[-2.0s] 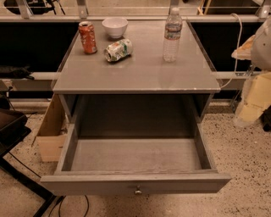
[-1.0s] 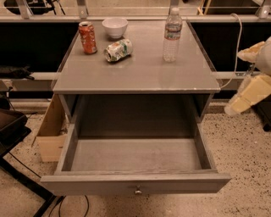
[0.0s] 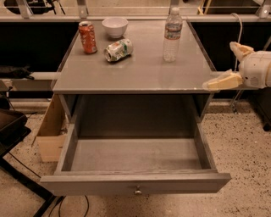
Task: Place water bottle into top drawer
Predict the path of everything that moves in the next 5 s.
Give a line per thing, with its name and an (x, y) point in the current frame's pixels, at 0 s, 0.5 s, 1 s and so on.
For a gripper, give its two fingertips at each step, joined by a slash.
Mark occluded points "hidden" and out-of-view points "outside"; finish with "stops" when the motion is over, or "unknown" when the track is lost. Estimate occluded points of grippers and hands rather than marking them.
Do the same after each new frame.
clear plastic water bottle: (172, 36) (172, 36) (172, 36) (172, 36) (172, 36) (172, 36) (170, 36) (169, 35) (169, 35) (174, 35) (185, 35)
robot gripper: (204, 86)/(231, 44) (201, 80)/(229, 39) (191, 73)/(219, 38) (177, 64)/(206, 34) (166, 56)/(196, 30) (163, 48)/(188, 27) (162, 40)/(176, 30) (164, 39)/(174, 30) (165, 39)/(174, 30) (169, 39)/(179, 29) (179, 41)/(189, 28)

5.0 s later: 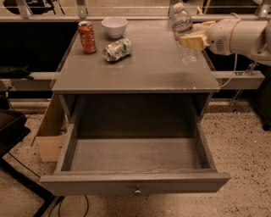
clear plastic water bottle: (185, 35) (188, 60) (180, 89) (165, 120) (158, 133) (158, 133) (158, 133) (158, 132) (157, 130) (155, 126) (155, 126)
robot gripper: (179, 41)/(189, 28) (182, 64)/(192, 49) (174, 93)/(181, 77) (160, 124)/(162, 110) (155, 139)/(153, 124) (155, 140)/(153, 126) (155, 140)/(153, 126) (155, 141)/(153, 124) (158, 146)/(153, 119) (162, 152)/(154, 113) (169, 156)/(159, 110)

